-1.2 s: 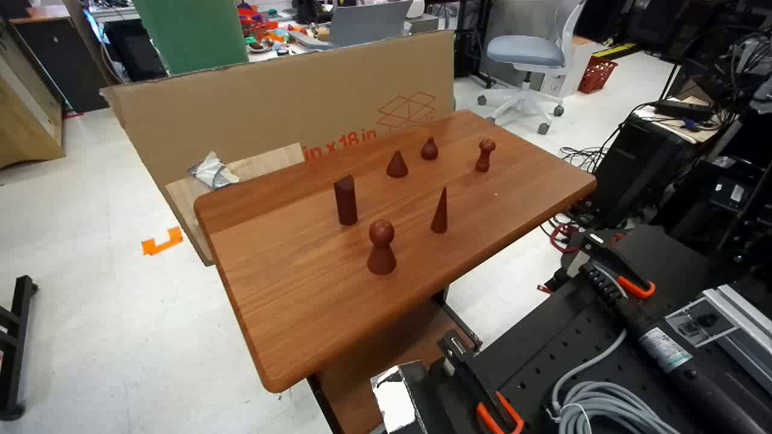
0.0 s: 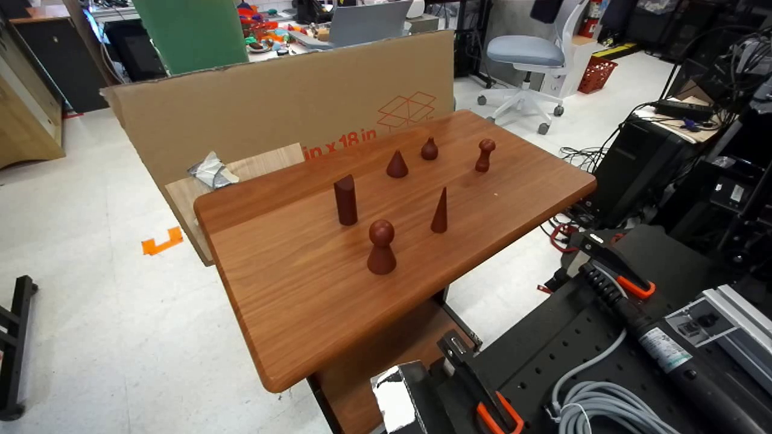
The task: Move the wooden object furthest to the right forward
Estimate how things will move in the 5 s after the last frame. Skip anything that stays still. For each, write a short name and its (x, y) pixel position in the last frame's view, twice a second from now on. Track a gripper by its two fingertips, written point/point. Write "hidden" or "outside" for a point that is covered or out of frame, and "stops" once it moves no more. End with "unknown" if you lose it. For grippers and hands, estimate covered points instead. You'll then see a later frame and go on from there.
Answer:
brown wooden hourglass-shaped peg: (485, 156) (485, 156) (485, 156) (485, 156) (485, 156) (485, 156) (485, 154) (487, 150) (489, 146) (498, 154) (509, 158)
gripper: (612, 27)/(548, 23) (569, 42)/(510, 40) (533, 69)/(484, 78) (513, 100)/(471, 116) (506, 122)/(469, 140) (507, 140)/(472, 161) (496, 154)/(477, 166) (491, 151)/(479, 157) (496, 142)/(482, 147) (510, 155)/(495, 159) (520, 158)/(505, 162)

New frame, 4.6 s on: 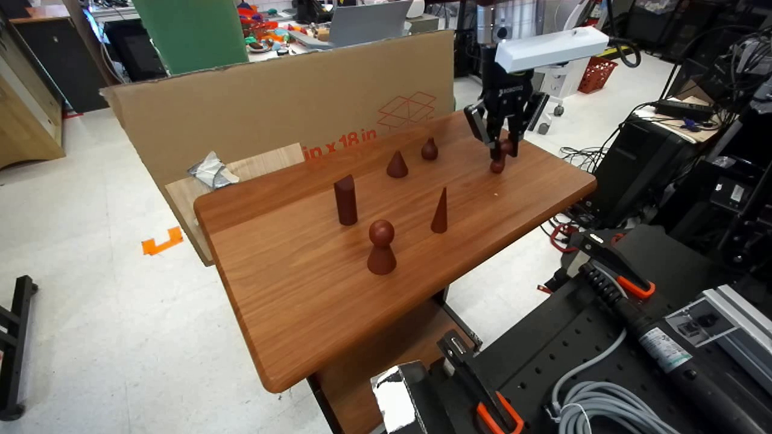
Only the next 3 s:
brown wooden hourglass-shaped peg: (501, 157) (511, 158) (523, 158) (523, 162) stops
gripper: (512, 156)/(497, 161) (523, 158)/(507, 162) (536, 160)/(519, 163) (536, 164)/(519, 166) (542, 163)/(513, 167) (546, 132)/(495, 138) (528, 83)/(477, 92)

